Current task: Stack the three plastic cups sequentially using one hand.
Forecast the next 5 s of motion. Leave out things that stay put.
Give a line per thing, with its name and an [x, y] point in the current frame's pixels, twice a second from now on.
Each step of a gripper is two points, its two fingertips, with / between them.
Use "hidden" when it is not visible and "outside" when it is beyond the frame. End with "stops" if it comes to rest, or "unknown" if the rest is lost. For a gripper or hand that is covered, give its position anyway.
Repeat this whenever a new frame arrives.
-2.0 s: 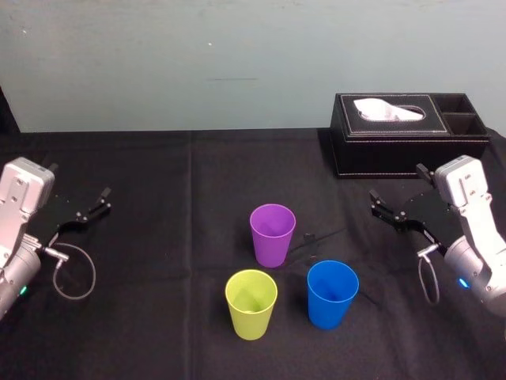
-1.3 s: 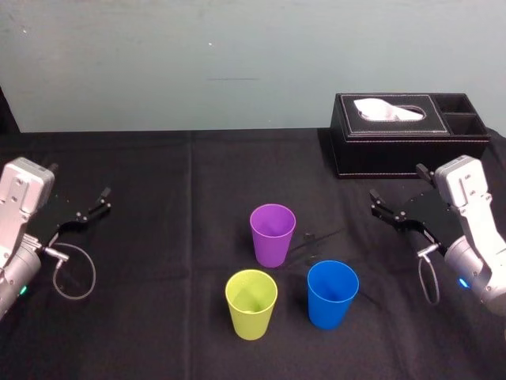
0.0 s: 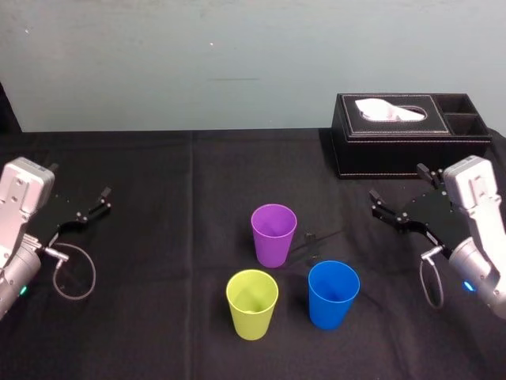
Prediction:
robot's right gripper: [371, 188]/[415, 165] [379, 203]/[421, 175] [391, 232]/[426, 198] [371, 287]/[399, 244] [354, 318]/[380, 274] [349, 319]/[375, 279] [342, 319]/[369, 280] [335, 317]/[361, 279] [326, 312]/[352, 274] [314, 305]/[341, 268] [309, 305]/[336, 268]

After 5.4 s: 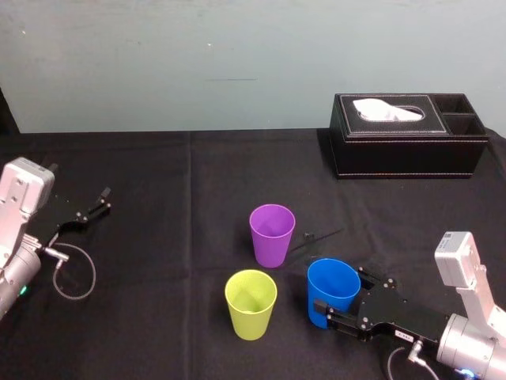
blue plastic cup: [332, 291] [333, 291] [337, 279] [328, 241] [305, 212] [284, 198] [278, 196] [277, 197] [277, 199] [274, 204] [275, 211]
robot's right gripper: [312, 299]/[332, 272] [313, 298]/[332, 272] [317, 286]/[338, 258] [312, 247]/[336, 221] [282, 216]/[307, 190] [260, 201]/[286, 176] [257, 198]/[283, 175] [257, 201]/[283, 177] [256, 202]/[281, 179] [254, 208]/[279, 185] [256, 215]/[280, 192]

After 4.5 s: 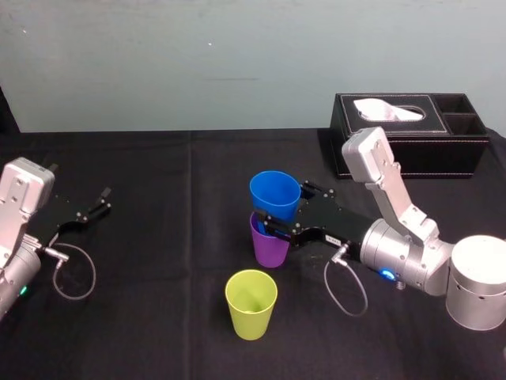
blue plastic cup: [274, 204] [275, 211] [272, 222] [273, 229] stops
robot's right gripper: [254, 208]/[279, 185] [256, 215]/[280, 192] [253, 218]/[283, 188] [252, 219]/[285, 187] [255, 220]/[289, 186] [288, 248]/[318, 208] [296, 296]/[320, 250] [276, 320]/[298, 274] [262, 324]/[284, 278] [250, 325]/[272, 280] [238, 320]/[260, 276]

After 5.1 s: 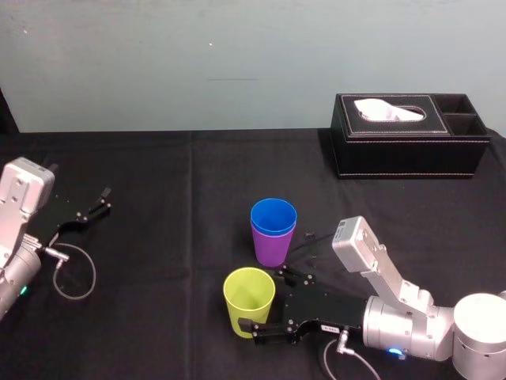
lime green plastic cup: [249, 301] [250, 299] [251, 296] [255, 286] [259, 277] [271, 243] [281, 199] [280, 186] [277, 190] [277, 191] [275, 198]
robot's right gripper: [236, 319]/[258, 276] [234, 318]/[255, 276] [236, 312]/[252, 281] [236, 312]/[252, 280] [238, 305]/[256, 273] [254, 258]/[276, 227] [263, 211]/[287, 183] [262, 196]/[286, 171] [260, 200]/[284, 176] [260, 199]/[284, 176] [259, 207]/[282, 184]

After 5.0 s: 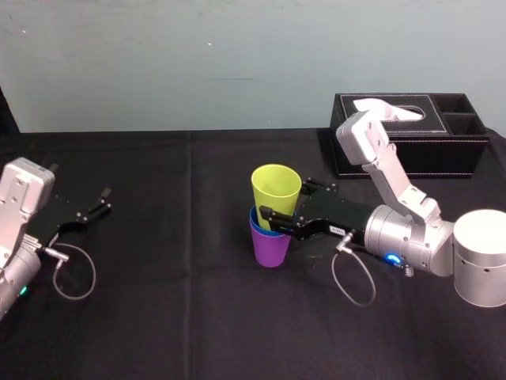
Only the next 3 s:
lime green plastic cup: [275, 198] [273, 210] [273, 223] stops
robot's right gripper: [259, 207]/[282, 184] [257, 210]/[281, 187] [254, 214]/[286, 182] [257, 205]/[291, 173] [305, 193]/[342, 166] [347, 202]/[385, 178] [355, 206]/[393, 182]

